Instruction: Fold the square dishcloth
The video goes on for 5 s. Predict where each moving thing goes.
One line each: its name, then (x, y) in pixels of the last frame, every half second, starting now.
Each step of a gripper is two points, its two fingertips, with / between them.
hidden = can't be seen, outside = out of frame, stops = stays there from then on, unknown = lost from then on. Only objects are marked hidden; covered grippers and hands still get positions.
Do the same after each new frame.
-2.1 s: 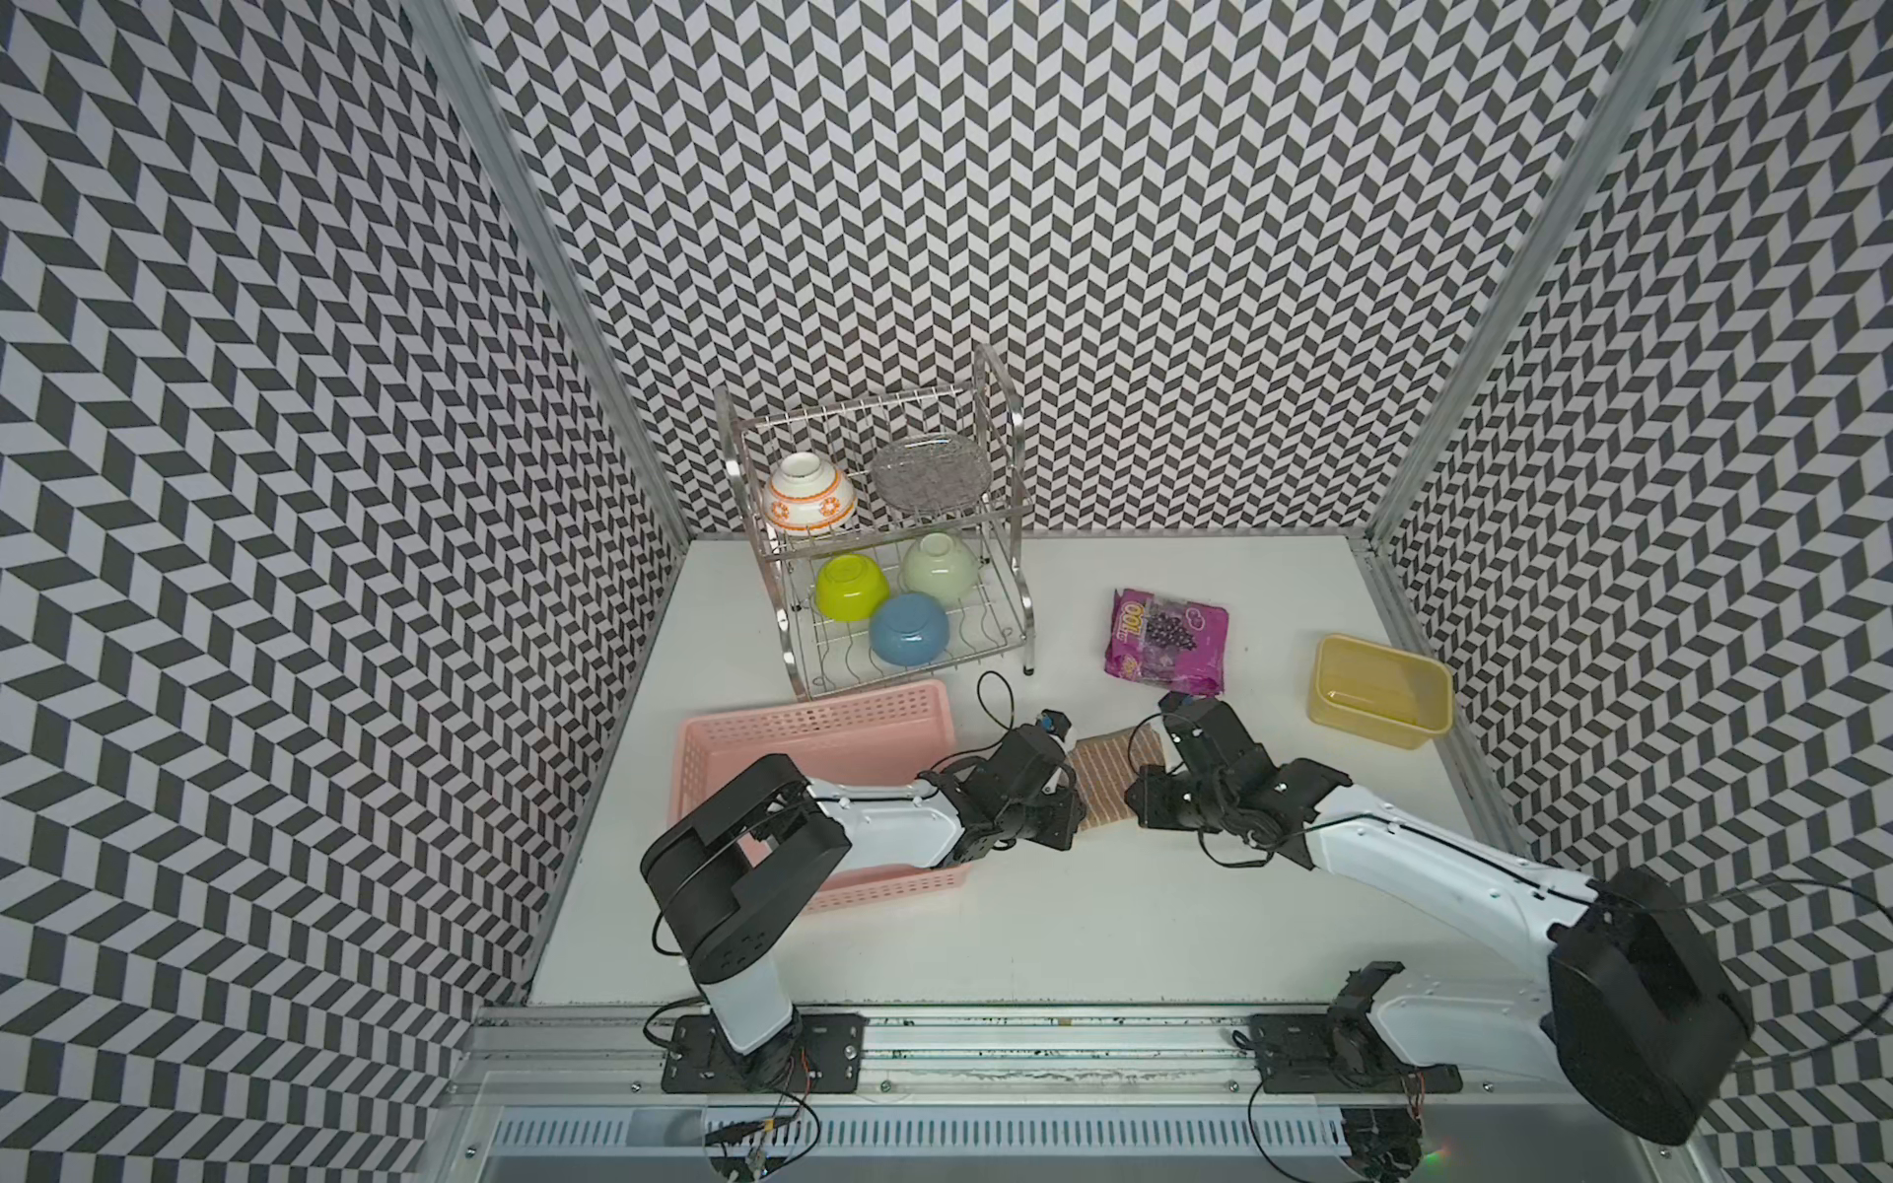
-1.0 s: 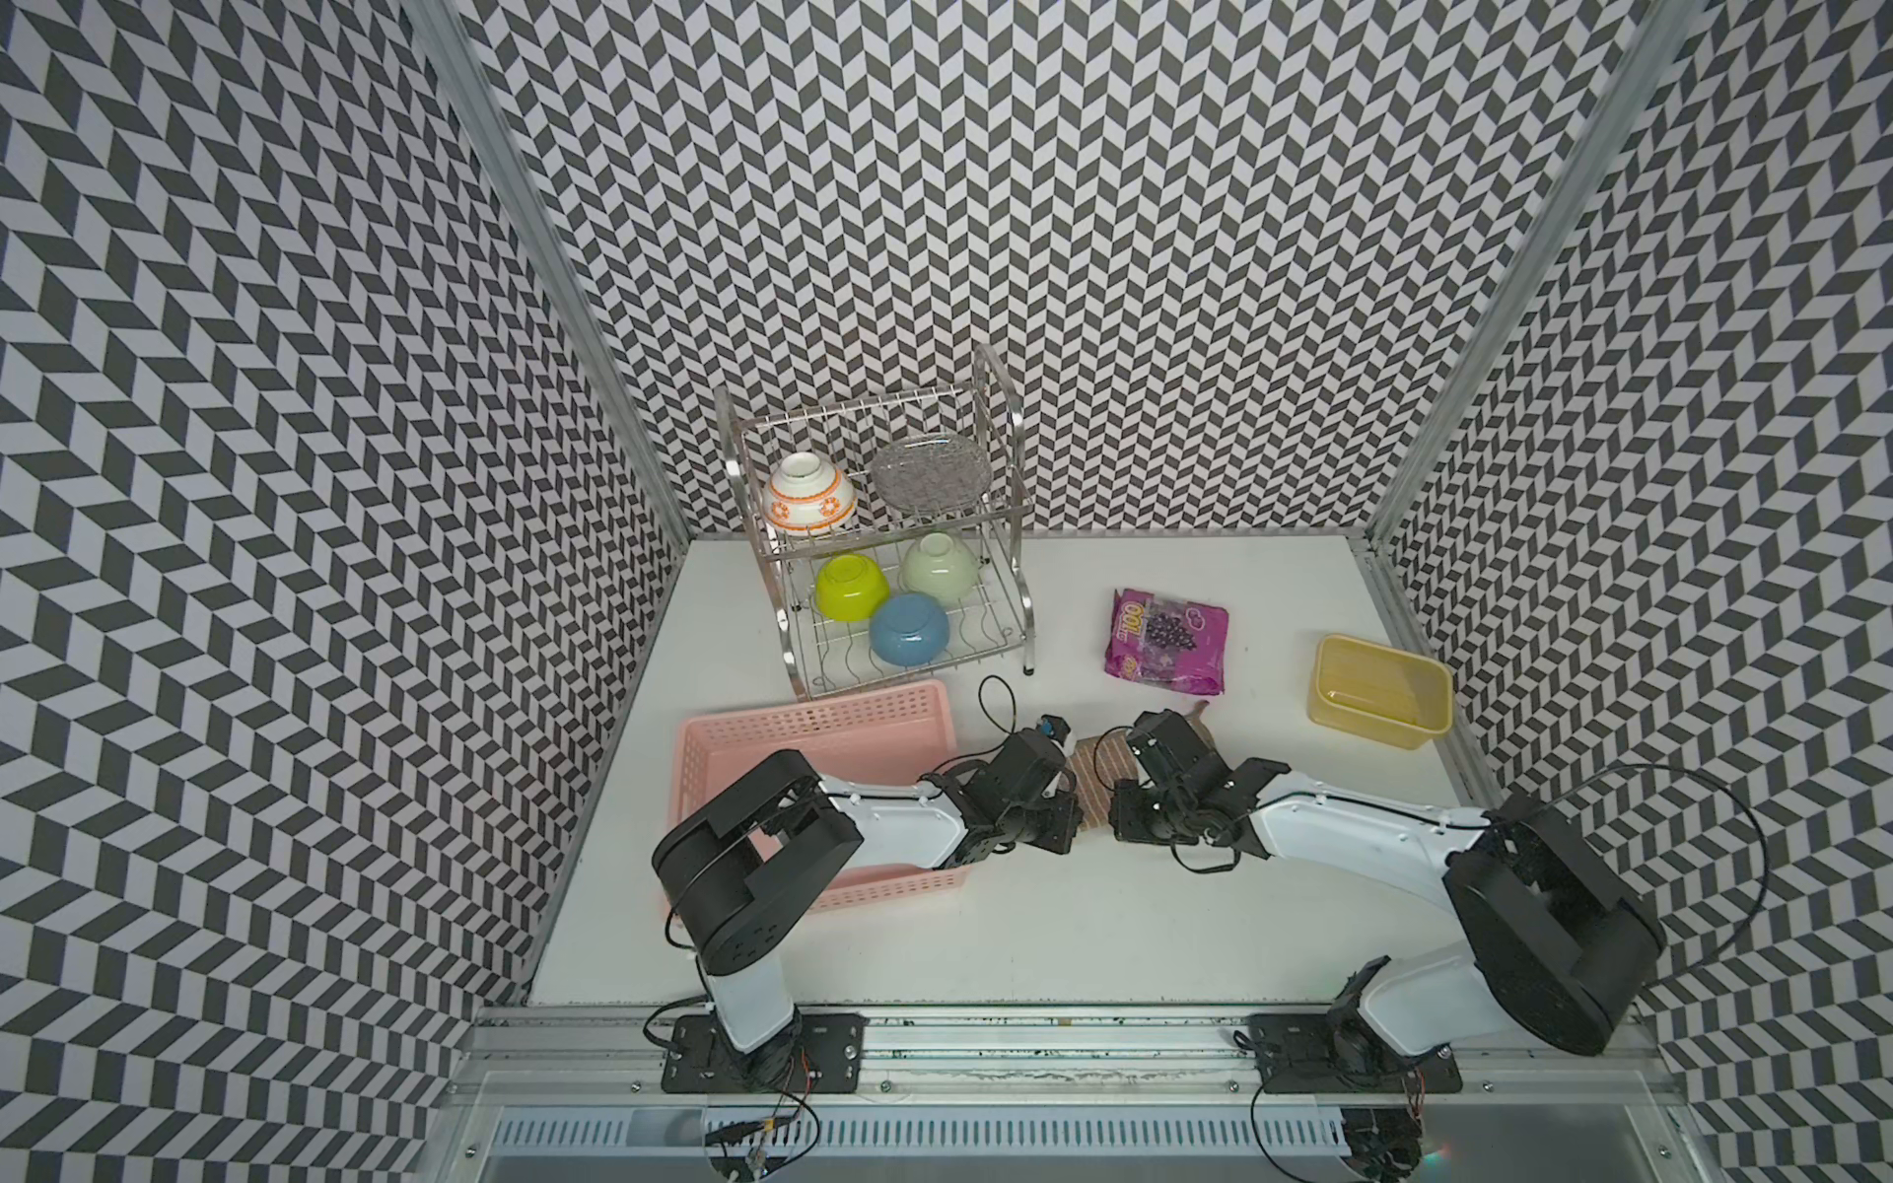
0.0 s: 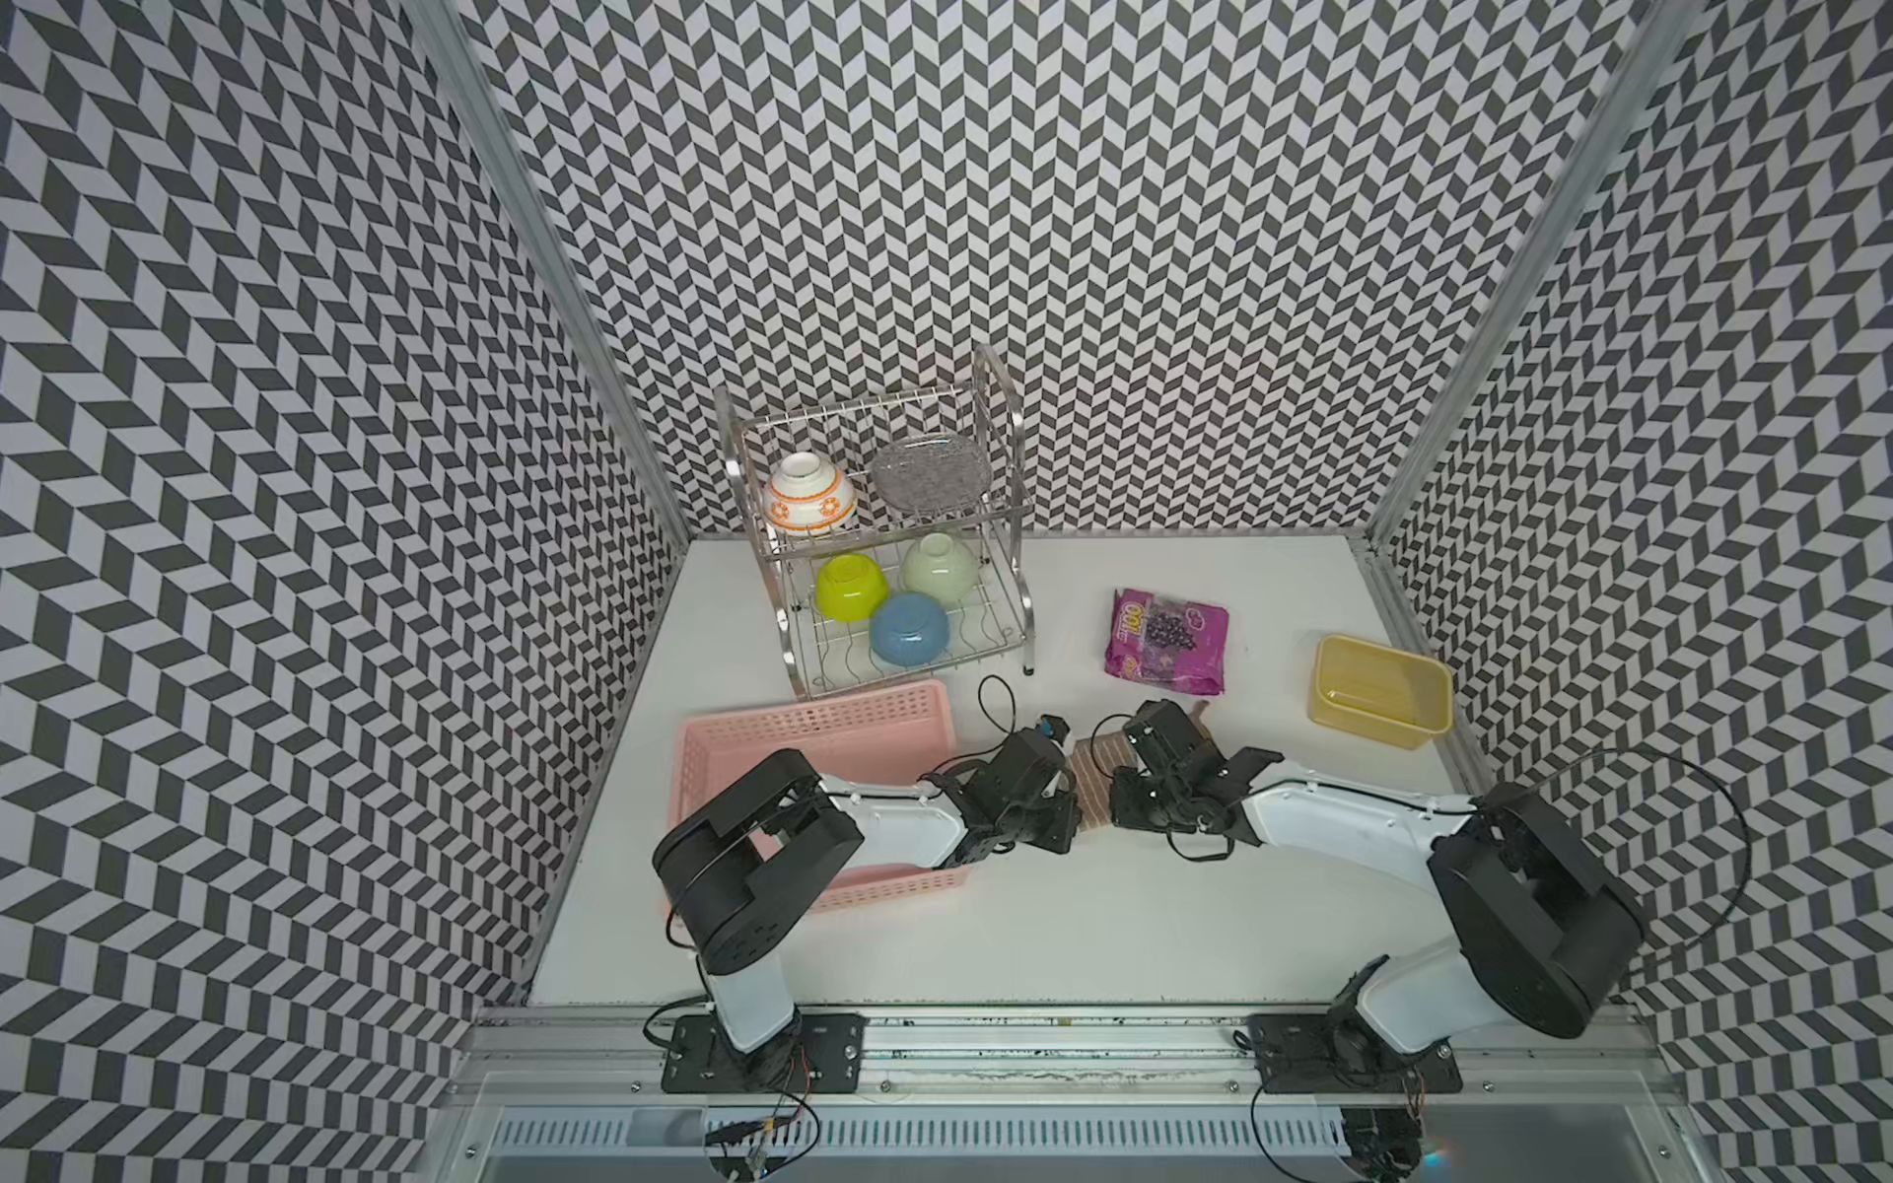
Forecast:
robot's left gripper: (1071, 816)/(1081, 819) (1068, 812)/(1078, 815) (1067, 812)/(1074, 814) (1055, 804)/(1063, 806) (1040, 793)/(1060, 798) (1038, 770)/(1063, 775) (1022, 775)/(1051, 776) (1023, 775)/(1049, 778) (1021, 773)/(1025, 773) (998, 758)/(1000, 759) (1020, 734)/(1023, 735)
robot's right gripper: (1113, 803)/(1123, 804) (1146, 797)/(1156, 799) (1187, 788)/(1197, 791) (1214, 776)/(1225, 780) (1229, 762)/(1255, 774) (1213, 762)/(1238, 774) (1208, 755)/(1232, 766) (1202, 751)/(1224, 761) (1199, 755)/(1221, 765) (1176, 758)/(1198, 767) (1170, 760)/(1185, 766)

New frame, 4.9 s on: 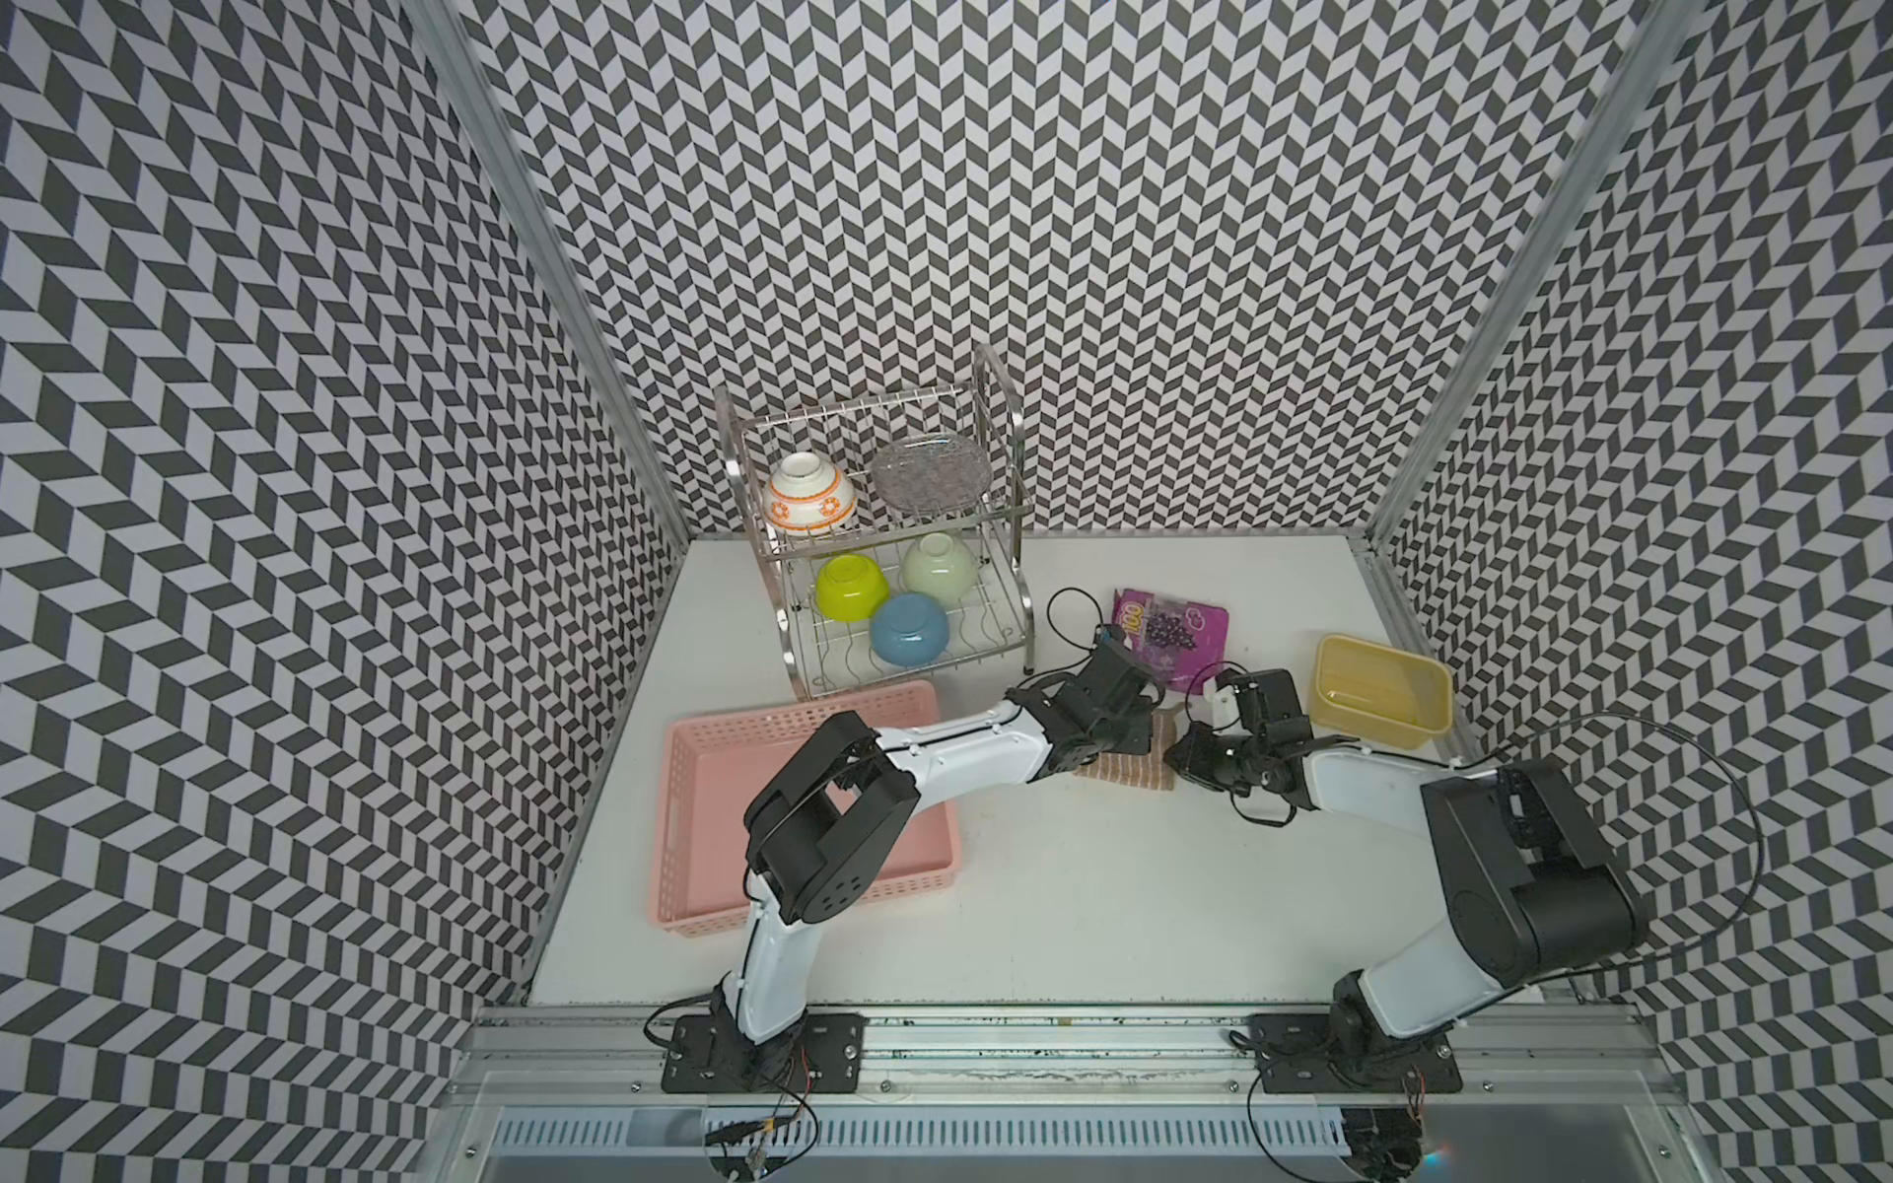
robot's left gripper: (1013, 738)/(1016, 738) (1056, 731)/(1059, 731) (1114, 731)/(1117, 731) (1129, 725)/(1131, 725) (1147, 729)/(1149, 729) (1156, 742)/(1159, 742) (1155, 747)/(1174, 748) (1139, 704)/(1165, 706) (1084, 738)/(1105, 739) (1076, 757)/(1092, 757) (1075, 761)/(1091, 762)
robot's right gripper: (1168, 757)/(1187, 764) (1173, 762)/(1180, 765) (1167, 756)/(1173, 759) (1163, 757)/(1170, 760) (1163, 757)/(1169, 759) (1162, 756)/(1168, 759) (1162, 756)/(1169, 759) (1174, 755)/(1185, 759) (1168, 720)/(1187, 727) (1137, 720)/(1157, 727) (1131, 732)/(1157, 743)

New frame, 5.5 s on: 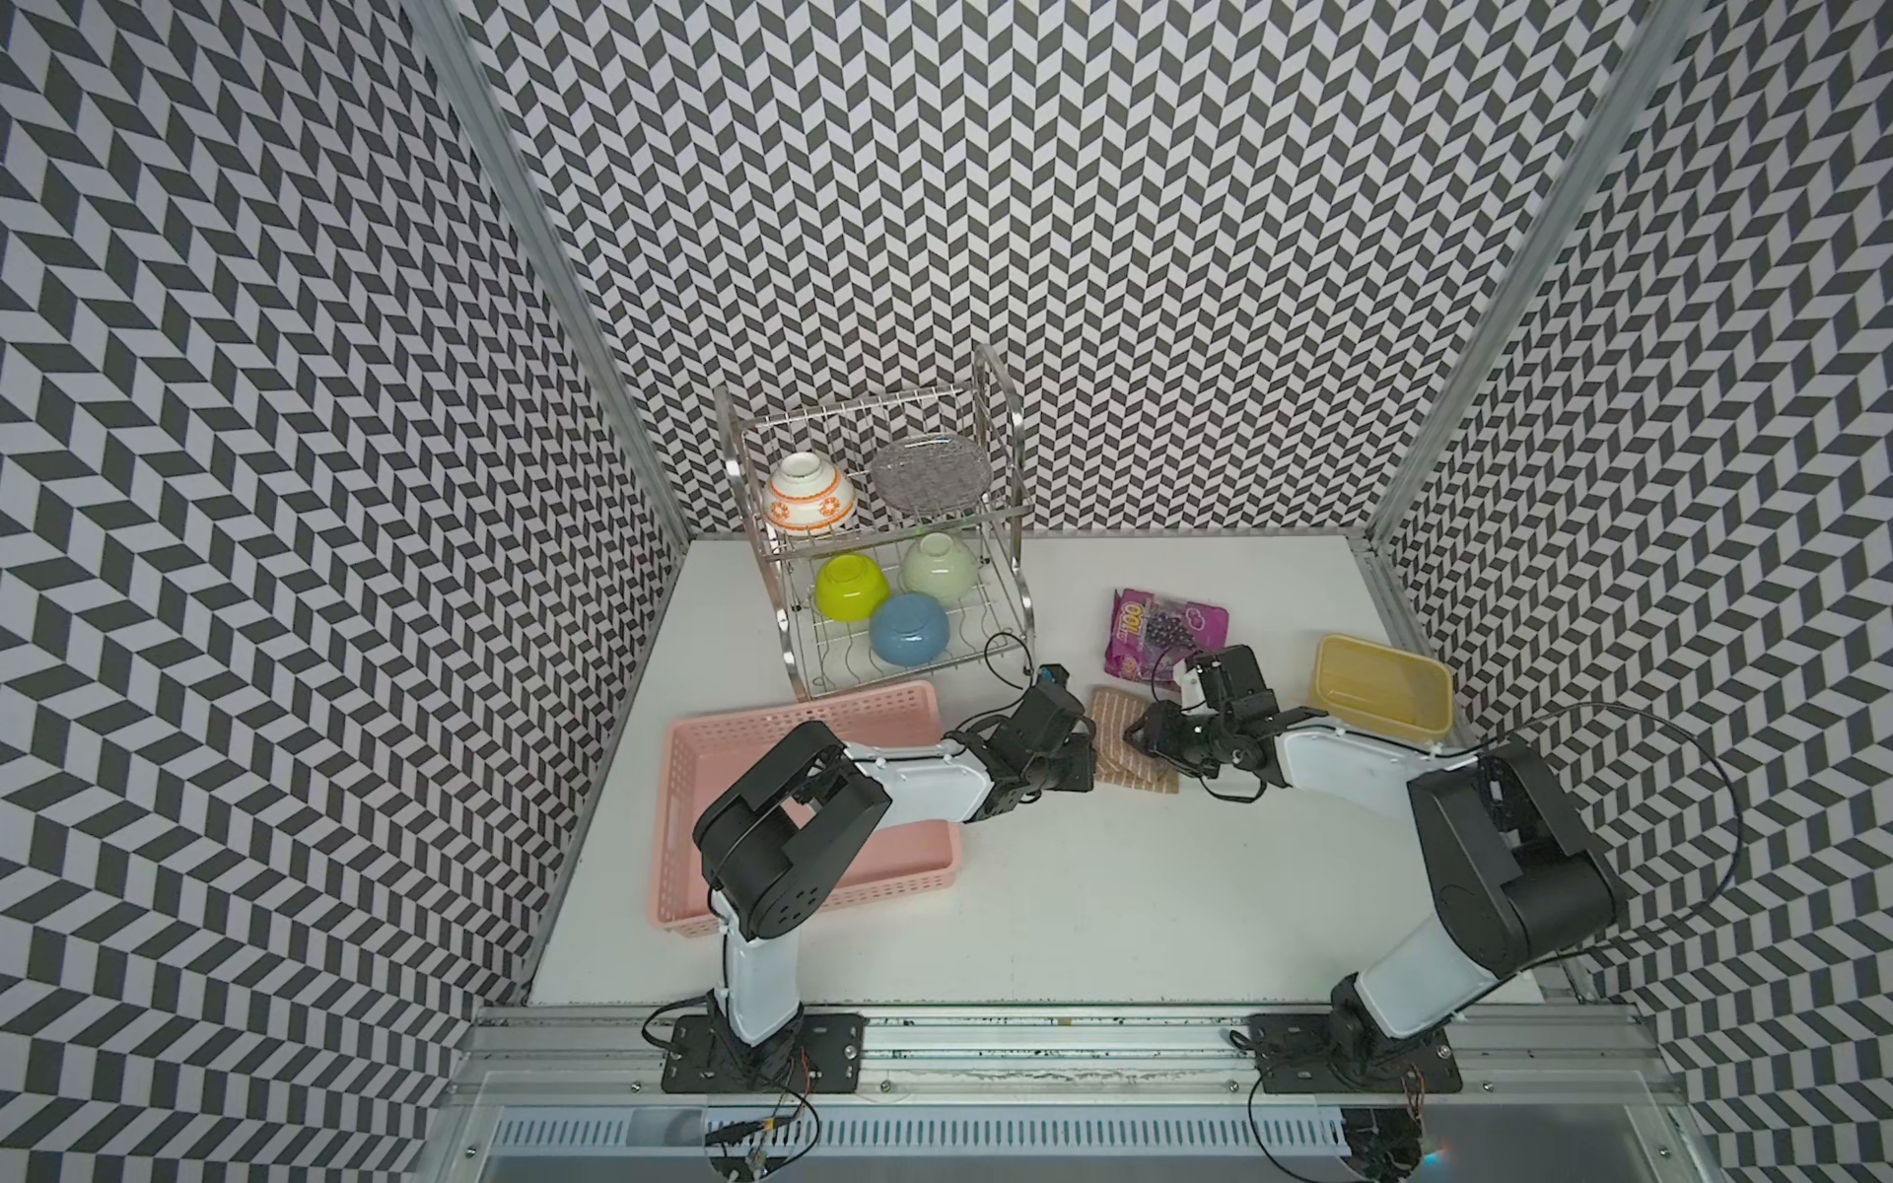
robot's left gripper: (1081, 757)/(1095, 757) (1080, 761)/(1094, 761) (1081, 762)/(1094, 762) (1080, 763)/(1093, 764) (1089, 752)/(1102, 753) (1149, 747)/(1162, 750) (1163, 770)/(1175, 772) (1151, 771)/(1164, 772) (1132, 738)/(1146, 738) (1107, 757)/(1120, 757) (1087, 747)/(1100, 746)
robot's right gripper: (1124, 736)/(1148, 748) (1128, 730)/(1141, 736) (1141, 722)/(1142, 722) (1170, 726)/(1171, 727) (1185, 750)/(1186, 750) (1189, 751)/(1191, 751) (1185, 749)/(1208, 757) (1186, 740)/(1217, 752) (1176, 741)/(1207, 754) (1173, 744)/(1176, 745) (1142, 738)/(1145, 739)

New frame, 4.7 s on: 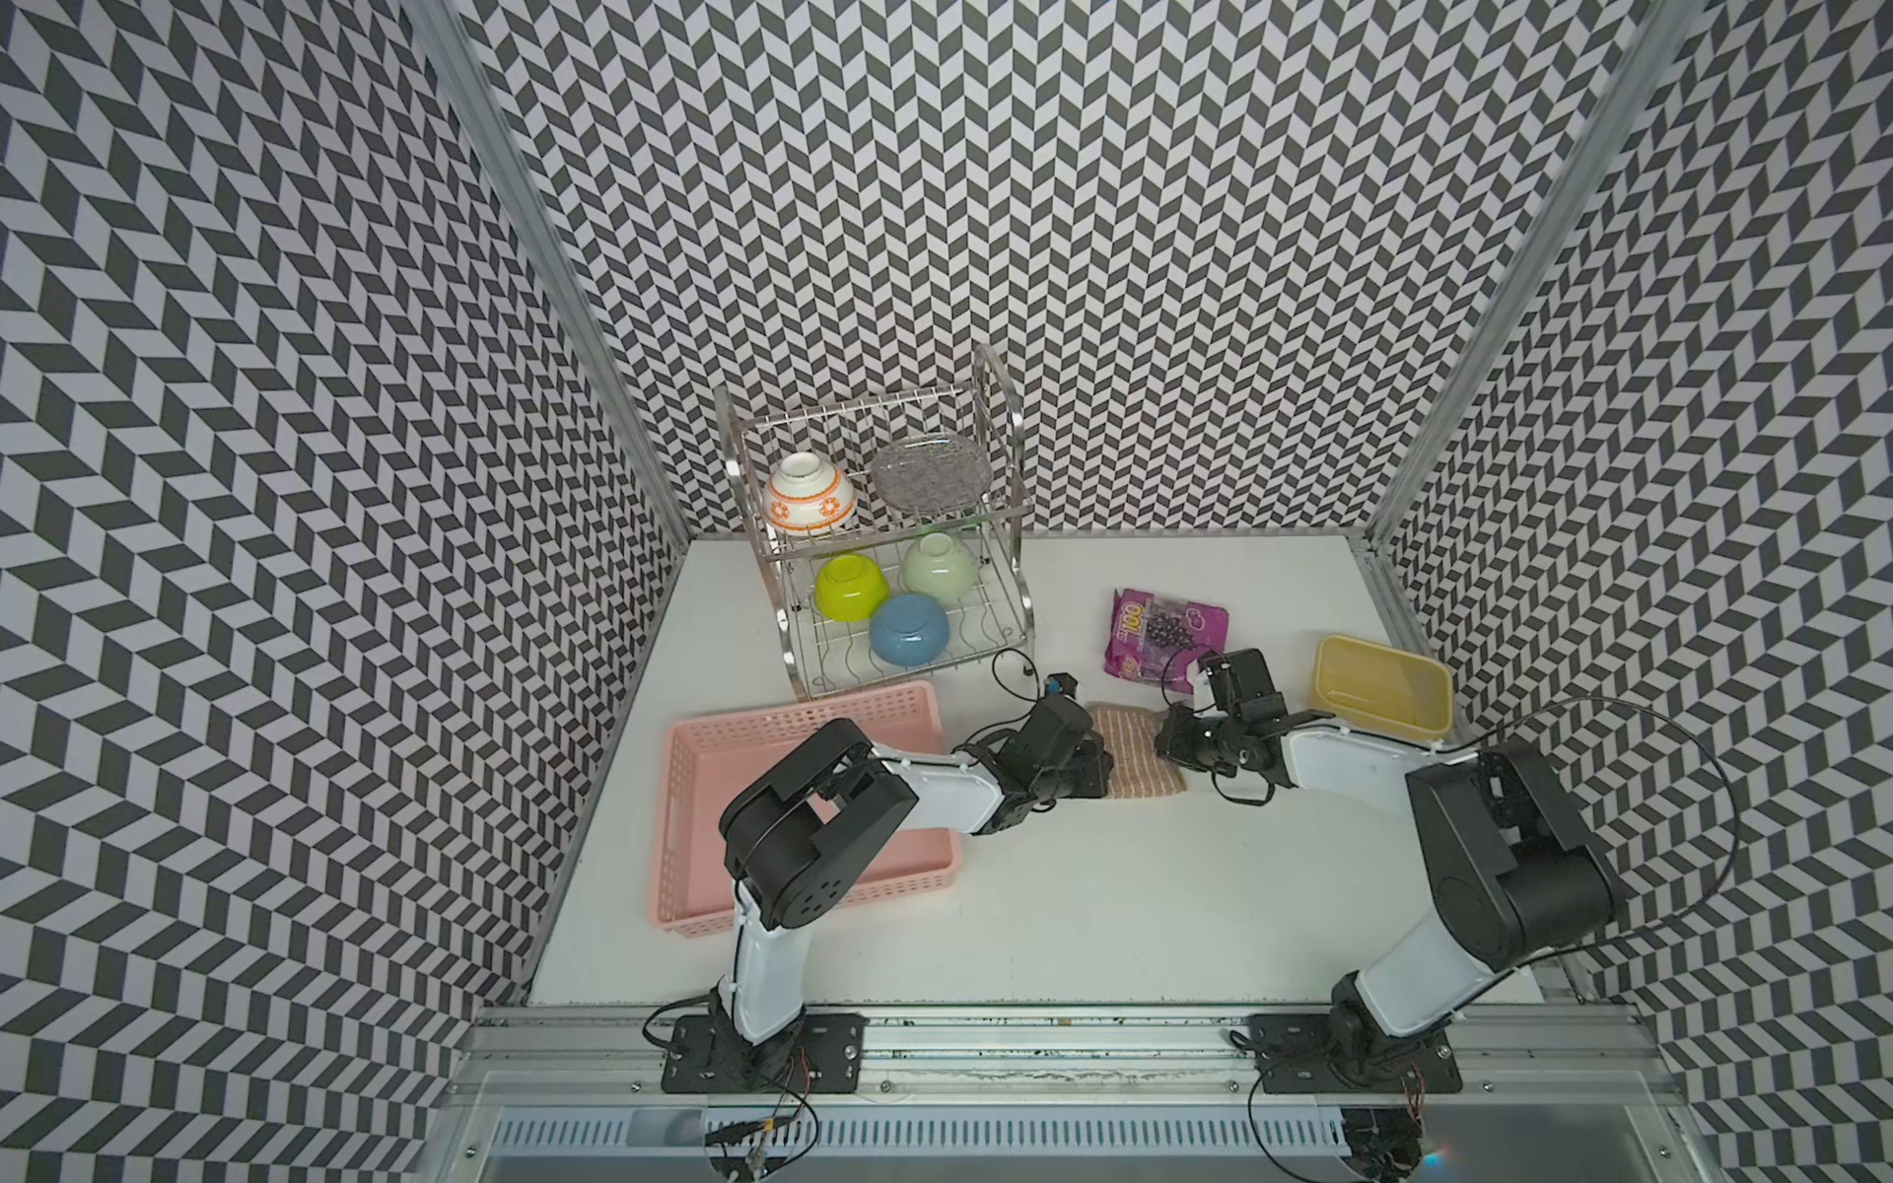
robot's left gripper: (1099, 762)/(1112, 762) (1081, 727)/(1093, 726) (1091, 716)/(1102, 716) (1092, 724)/(1102, 724) (1091, 721)/(1108, 721) (1098, 685)/(1117, 687) (1102, 773)/(1117, 776) (1093, 778)/(1115, 781) (1079, 680)/(1145, 690) (870, 660)/(946, 644) (729, 711)/(800, 672)
robot's right gripper: (1157, 741)/(1158, 741) (1137, 729)/(1150, 733) (1153, 712)/(1173, 717) (1142, 769)/(1151, 770) (1144, 780)/(1154, 782) (1152, 721)/(1168, 725) (1137, 740)/(1149, 742) (1131, 736)/(1143, 738) (1150, 654)/(1196, 664) (1247, 623)/(1325, 651) (1287, 665)/(1371, 693)

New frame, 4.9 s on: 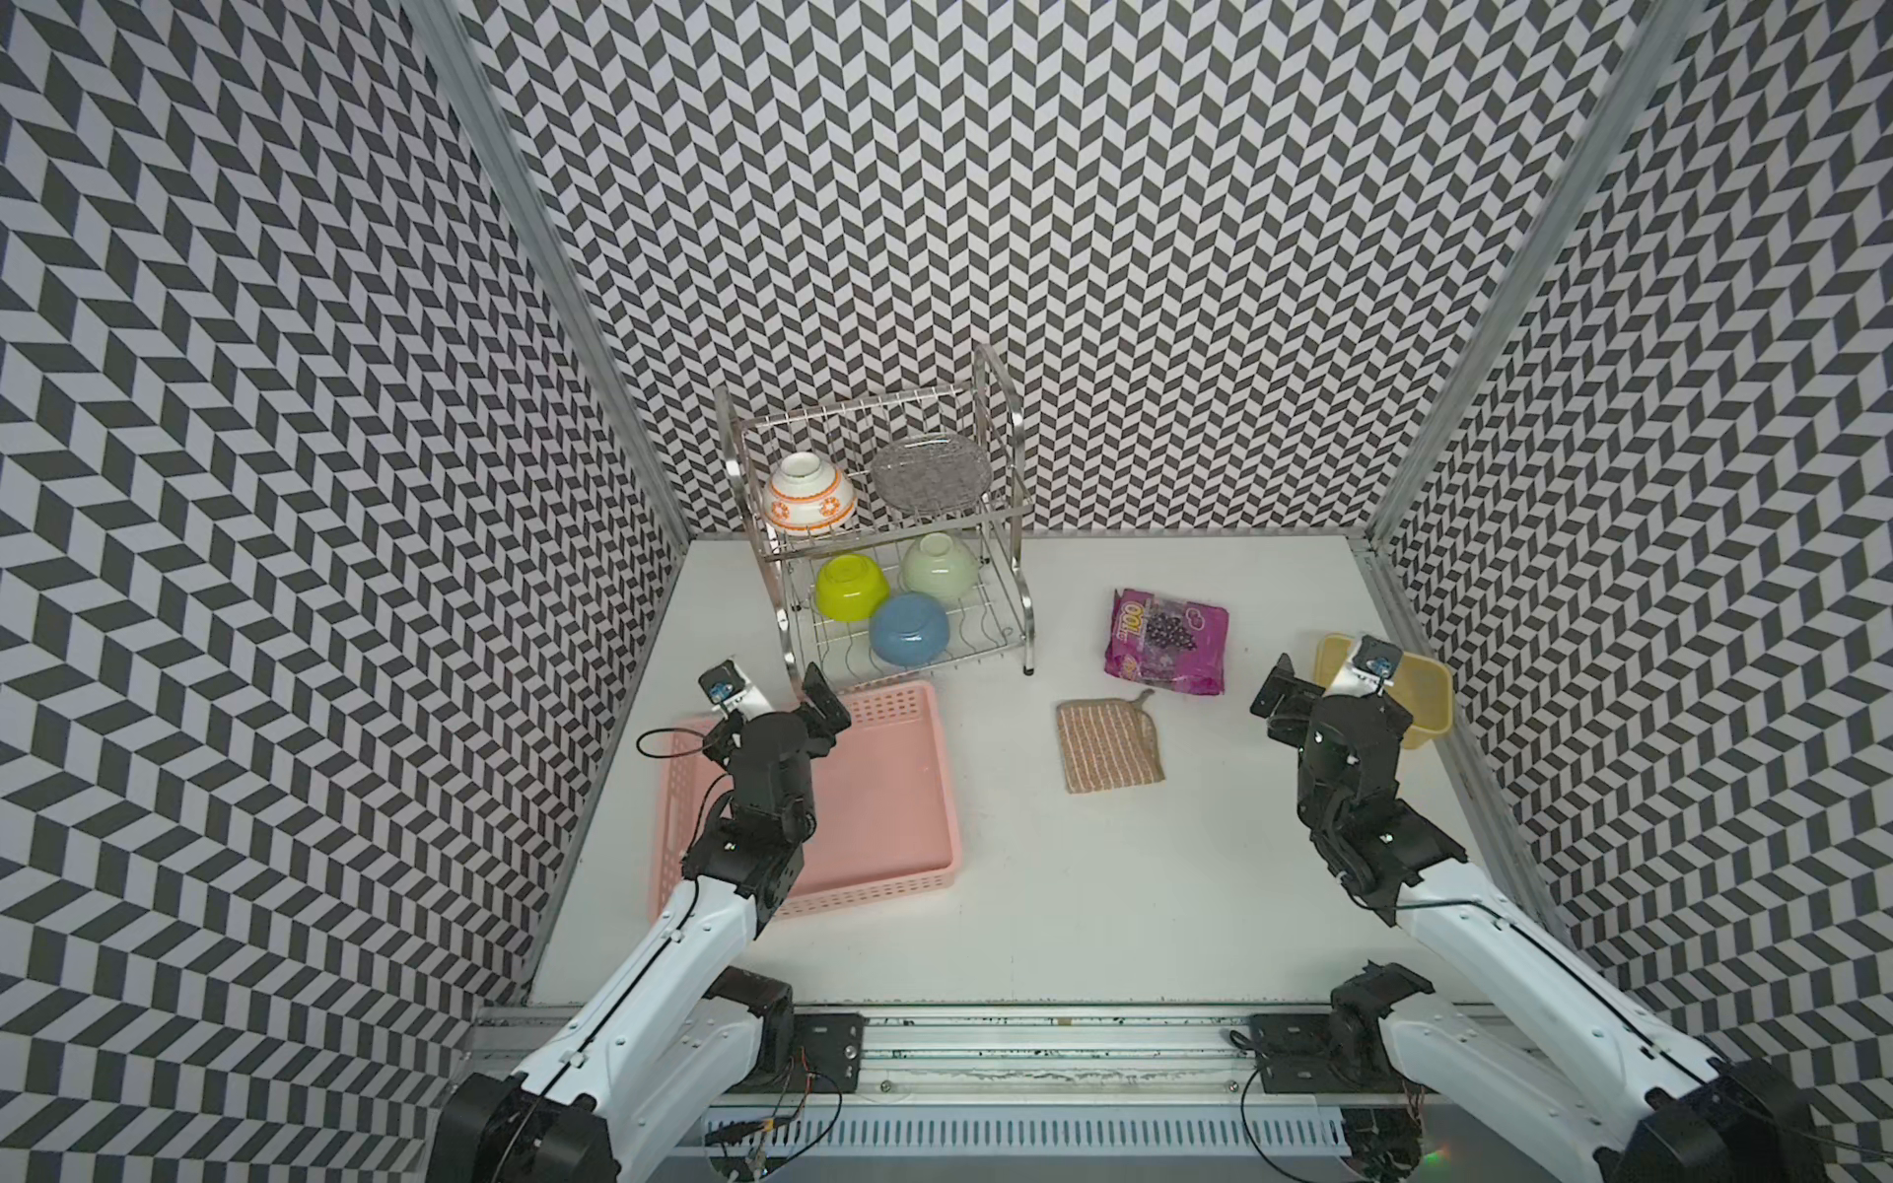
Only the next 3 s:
robot's left gripper: (741, 707)/(812, 668) (716, 699)/(790, 671) (727, 691)/(801, 675) (757, 684)/(830, 682) stops
robot's right gripper: (1285, 657)/(1368, 686) (1314, 695)/(1394, 726) (1296, 687)/(1374, 707) (1261, 692)/(1336, 697) (1254, 662)/(1328, 666) (1253, 665)/(1327, 668) unknown

